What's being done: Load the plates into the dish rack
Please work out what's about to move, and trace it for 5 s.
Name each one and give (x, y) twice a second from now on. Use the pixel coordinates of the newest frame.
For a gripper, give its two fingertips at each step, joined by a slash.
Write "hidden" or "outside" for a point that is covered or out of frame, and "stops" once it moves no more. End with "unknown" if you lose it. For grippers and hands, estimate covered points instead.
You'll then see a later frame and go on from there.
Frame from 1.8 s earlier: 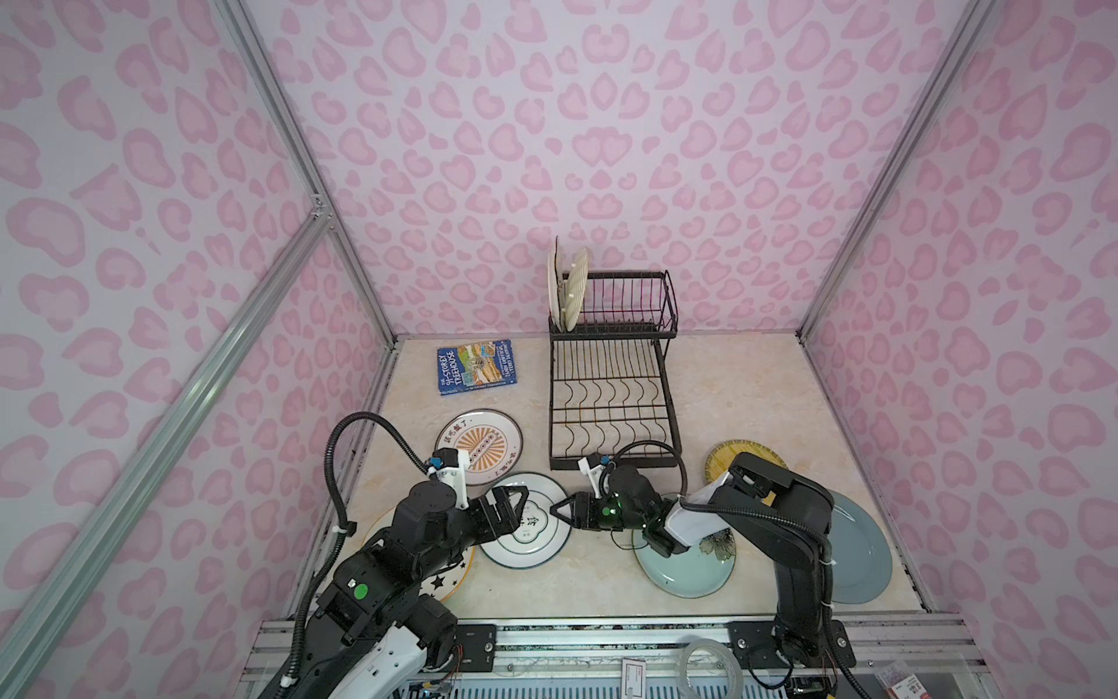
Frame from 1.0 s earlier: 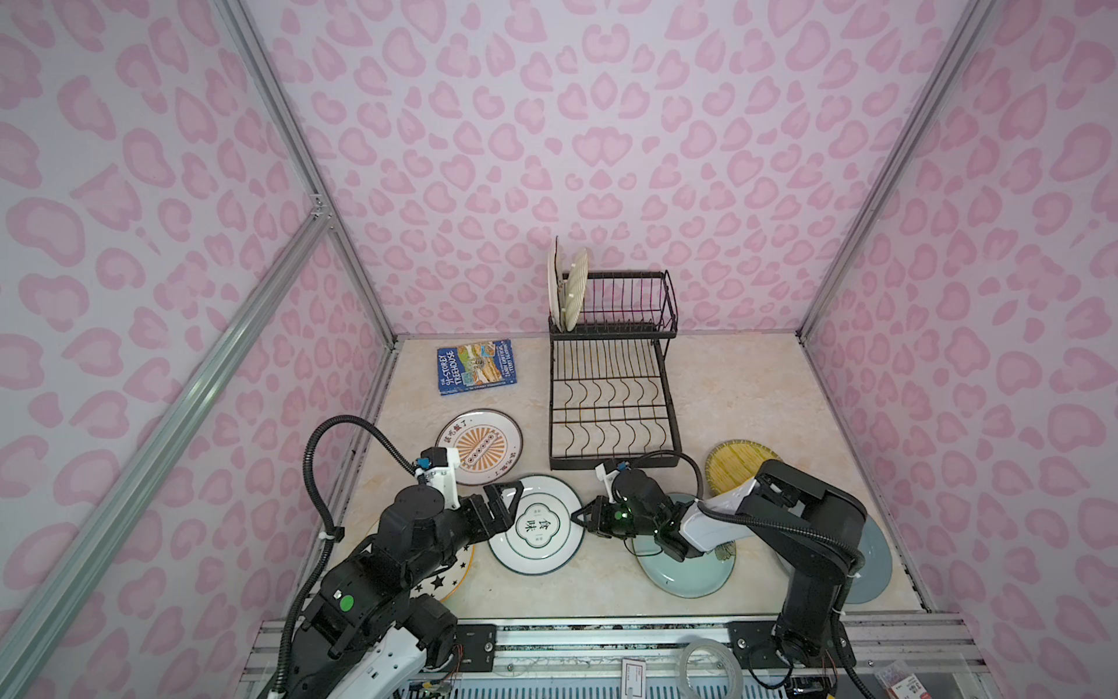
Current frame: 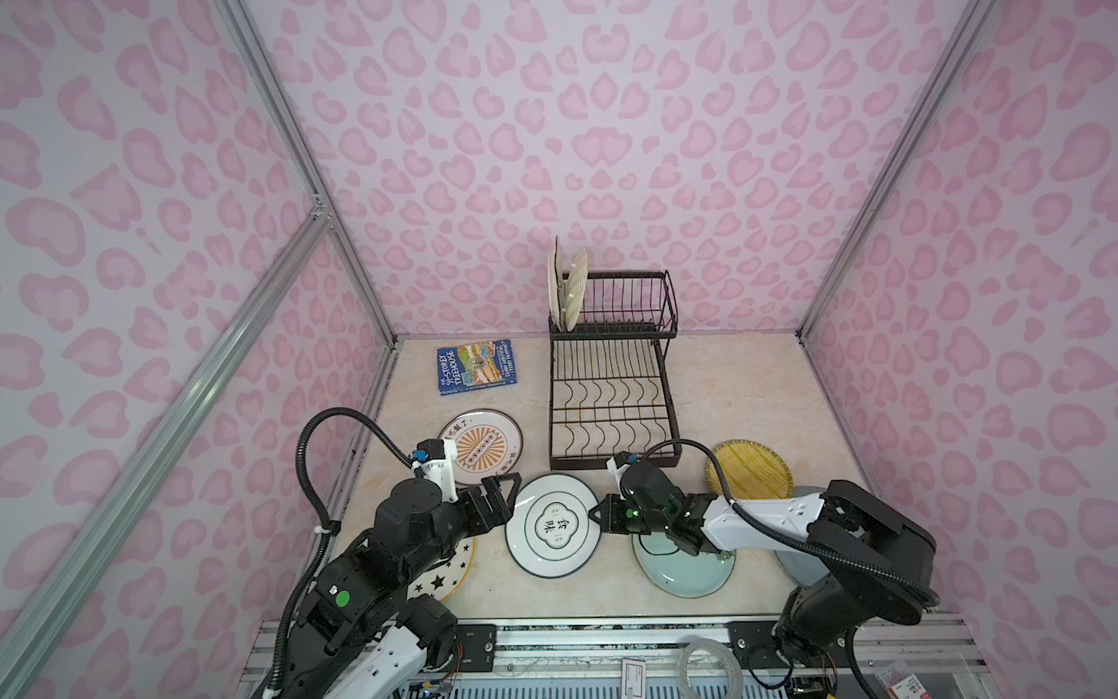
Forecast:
white plate with dark rim: (554, 524) (571, 476) (597, 429) (625, 405) (636, 408) (641, 408) (641, 410) (630, 408) (621, 364) (631, 312) (638, 288)
robot's left gripper: (481, 488)/(520, 476) (484, 485)/(524, 474) (530, 478)/(561, 463) (591, 454)/(616, 436) (618, 446)/(629, 430) (628, 444)/(630, 438) (627, 443)/(629, 440) (614, 443)/(616, 441) (590, 409)/(593, 407) (621, 315)/(626, 314) (631, 288)/(636, 288)
robot's right gripper: (590, 514)/(591, 515) (596, 490)/(598, 490) (640, 427)/(641, 428) (662, 421)/(663, 422) (674, 426)/(674, 427) (679, 427)/(680, 429) (675, 425)/(679, 433) (676, 404)/(694, 425) (710, 392)/(738, 409) (705, 411)/(734, 426) (693, 435)/(721, 446)

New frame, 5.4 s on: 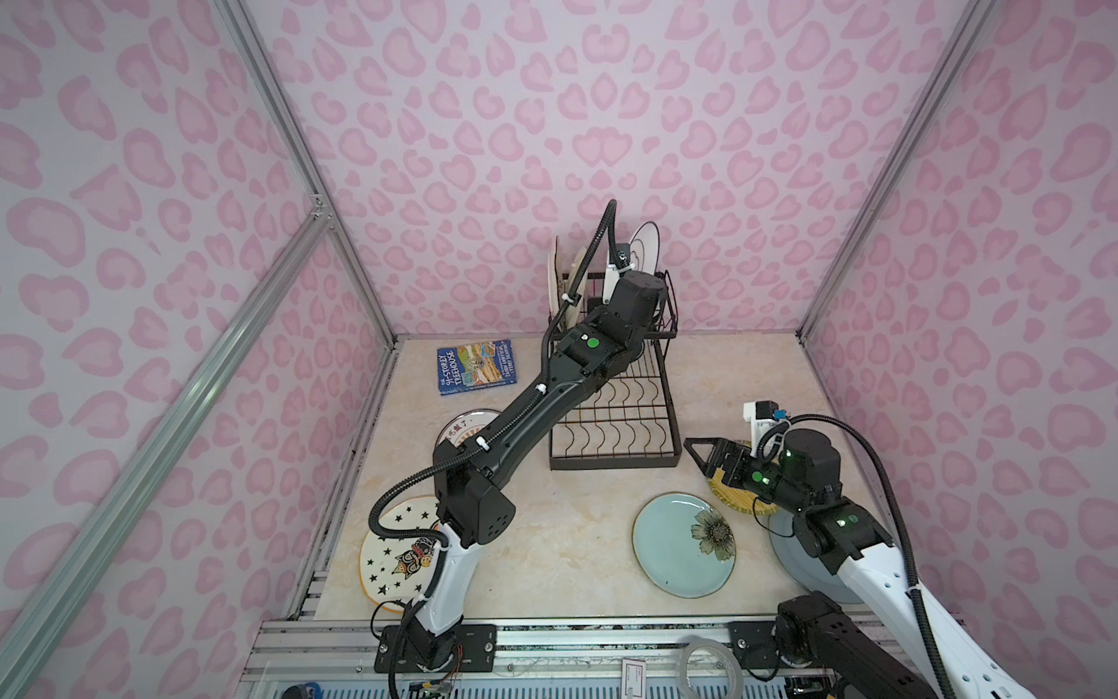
white plate with dark rim: (643, 269) (614, 266) (600, 269) (593, 275) (591, 275) (589, 276) (592, 274) (595, 273) (595, 276) (593, 281) (592, 285)
robot's left gripper: (612, 289)/(616, 289) (588, 287)/(592, 287) (572, 285)/(576, 285) (569, 280)/(572, 280) (575, 284)/(579, 284) (576, 289)/(579, 289) (580, 292)/(583, 291) (585, 291)/(588, 290) (587, 293)/(590, 293) (585, 298)/(588, 298) (582, 303)/(585, 303)

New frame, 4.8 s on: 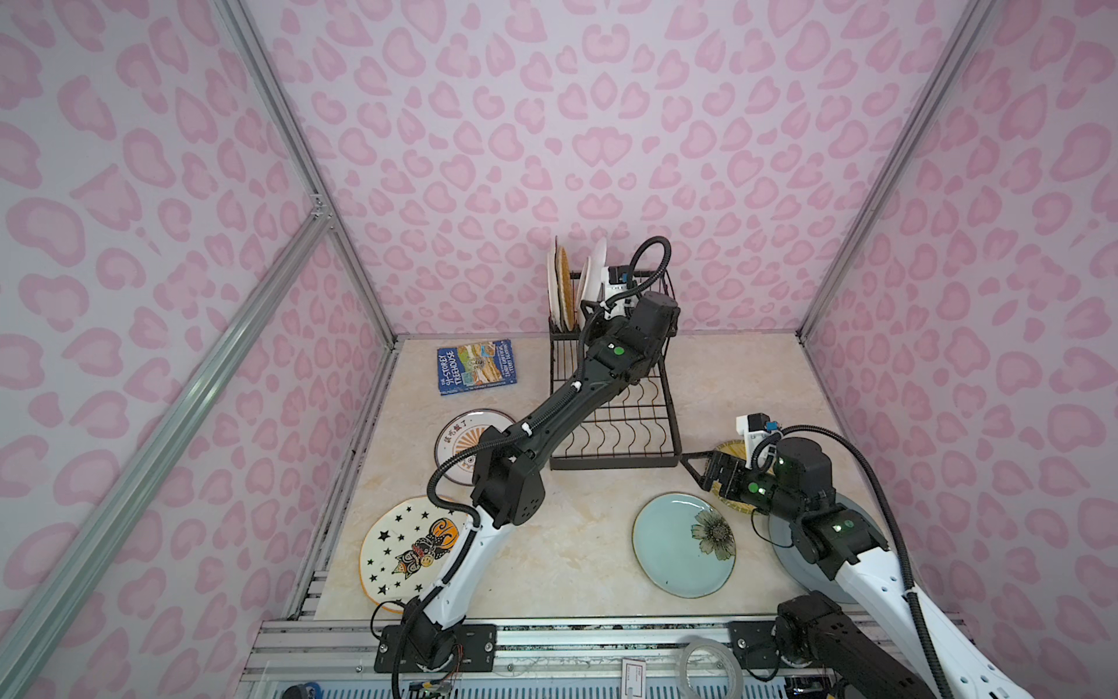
robot's left gripper: (583, 302)/(586, 301) (584, 304)/(587, 303) (588, 297)/(590, 297) (583, 292)/(586, 291) (583, 294)/(586, 293) (579, 302)/(582, 301) (574, 305)/(577, 304) (571, 309)/(582, 306) (572, 313)/(590, 309) (574, 319)/(594, 316) (558, 303)/(582, 297)

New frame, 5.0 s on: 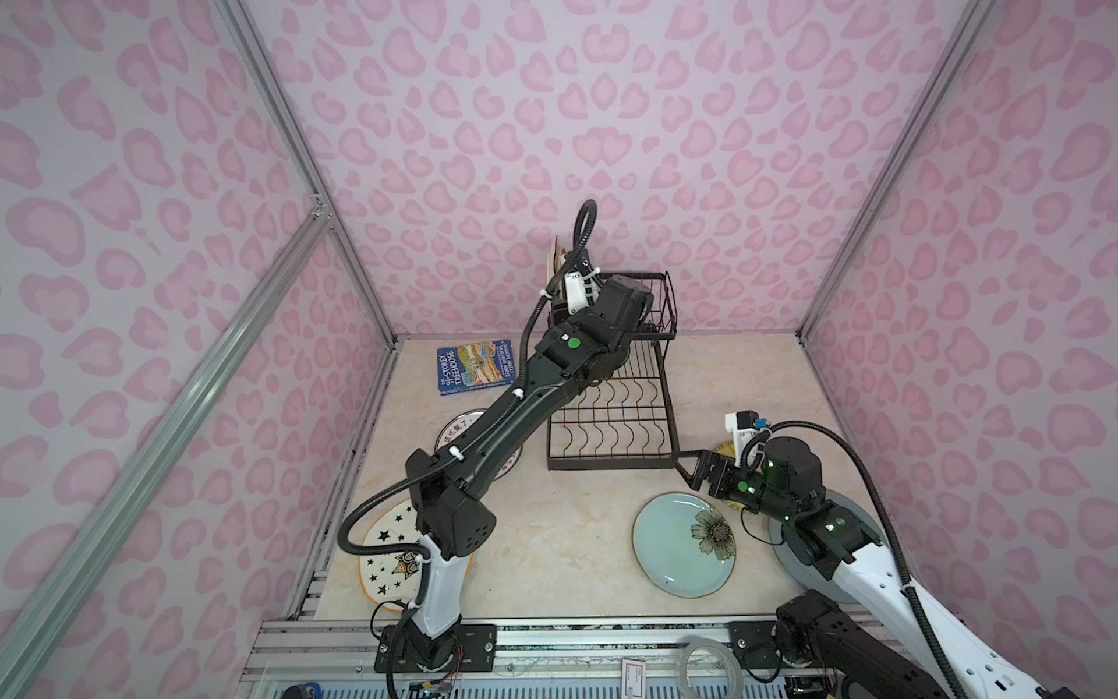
yellow woven plate: (748, 475) (748, 475) (748, 475) (748, 475) (748, 475) (748, 475) (748, 475) (747, 471) (745, 463) (745, 439) (724, 426)
robot's left gripper: (554, 301)/(579, 295) (527, 335)/(554, 328) (501, 375)/(538, 370) (465, 416)/(518, 413) (462, 480)/(510, 472) (496, 502)/(539, 492) (529, 494)/(568, 484) (544, 485)/(581, 476) (576, 480)/(606, 471) (604, 478)/(632, 470) (641, 468)/(663, 455)
robot's right gripper: (671, 456)/(698, 463) (672, 455)/(701, 462) (674, 452)/(705, 459) (676, 457)/(708, 463) (675, 467)/(708, 473) (714, 466)/(745, 489) (743, 494)/(762, 527) (744, 490)/(751, 517) (749, 494)/(749, 500) (753, 464)/(752, 467) (725, 448)/(725, 450)

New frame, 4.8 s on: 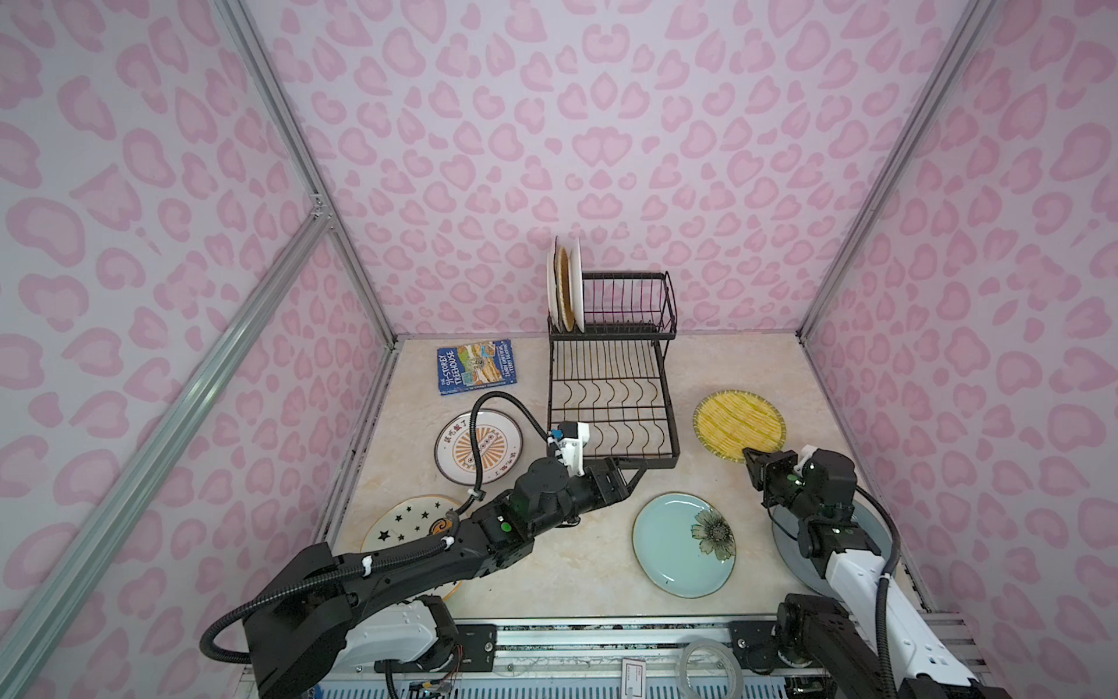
white plate with dark rim: (576, 285) (576, 285) (576, 285) (576, 285) (576, 285) (576, 285) (576, 285) (573, 287) (565, 298) stops
yellow woven plate: (739, 426) (707, 425) (707, 429) (704, 433) (667, 437) (589, 442) (551, 452) (540, 449) (562, 439) (590, 384) (610, 320)
black wire dish rack: (613, 370) (613, 370) (613, 370) (613, 370) (613, 370) (613, 370) (613, 370) (604, 376) (598, 388) stops
cream plate: (554, 285) (554, 285) (554, 285) (554, 285) (554, 285) (554, 285) (554, 285) (548, 287) (540, 298) stops
brown and cream plate: (564, 288) (564, 288) (564, 288) (564, 288) (564, 288) (564, 288) (564, 288) (561, 292) (552, 303) stops
robot's left gripper: (621, 474)/(647, 465) (659, 465)/(677, 450) (678, 459)/(690, 447) (689, 453)/(690, 451) (657, 454)/(659, 452) (567, 465)/(570, 463) (527, 478)/(530, 477) (523, 475)/(526, 473) (543, 463)/(546, 462) (569, 424)/(574, 423) (590, 338)/(595, 337)
robot's right gripper: (745, 450)/(745, 453) (718, 449)/(718, 452) (717, 452)/(717, 455) (717, 458)/(717, 461) (709, 430)/(721, 452) (668, 434)/(694, 441) (671, 434)/(676, 434) (663, 444)/(665, 444) (659, 459)/(661, 459) (654, 464)/(660, 464) (646, 443)/(681, 442)

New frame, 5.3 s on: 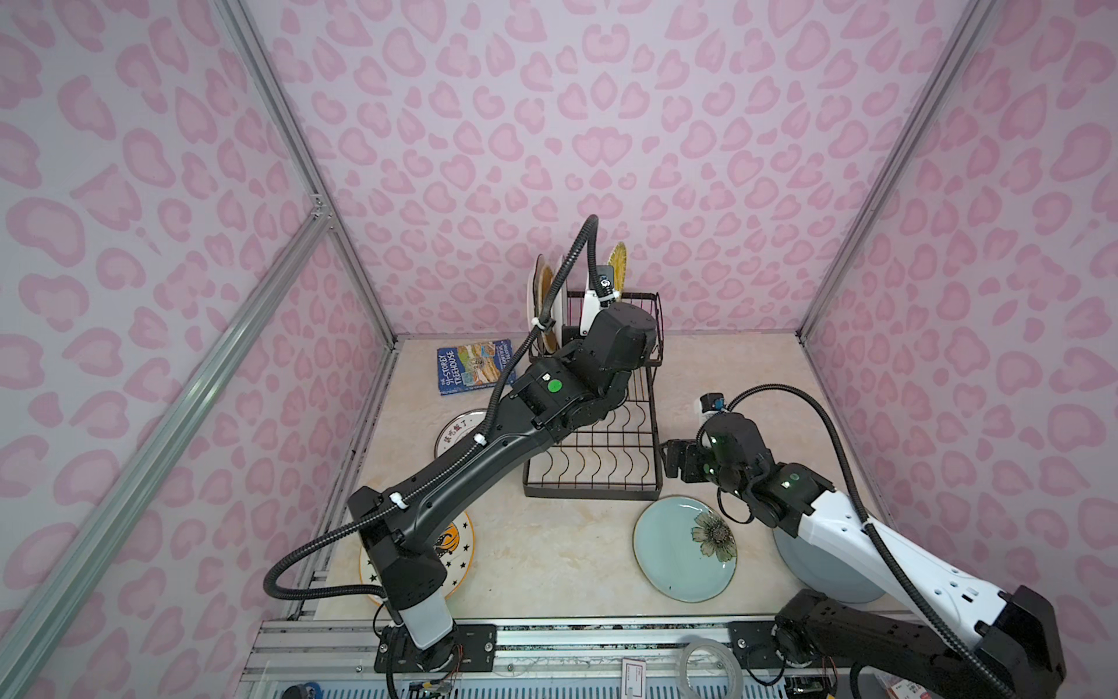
yellow woven plate: (613, 290) (606, 297) (588, 305) (582, 311) (575, 309) (573, 313) (571, 313) (571, 313) (571, 313) hidden hidden
robot's left gripper: (593, 314)/(598, 314) (581, 305)/(586, 306) (572, 314)/(575, 314) (570, 319)/(574, 319) (569, 313)/(573, 313) (569, 323)/(573, 323) (565, 323)/(575, 323) (562, 318)/(575, 317) (562, 310)/(576, 309) (570, 306)/(584, 305) (572, 314)/(590, 314)
robot's right gripper: (661, 447)/(703, 446) (666, 458)/(709, 455) (661, 467)/(702, 463) (665, 468)/(703, 461) (665, 472)/(701, 464) (667, 472)/(703, 464) (667, 472)/(703, 464) (666, 473)/(702, 465) (667, 474)/(702, 467) (672, 474)/(707, 466) (678, 476)/(713, 469)

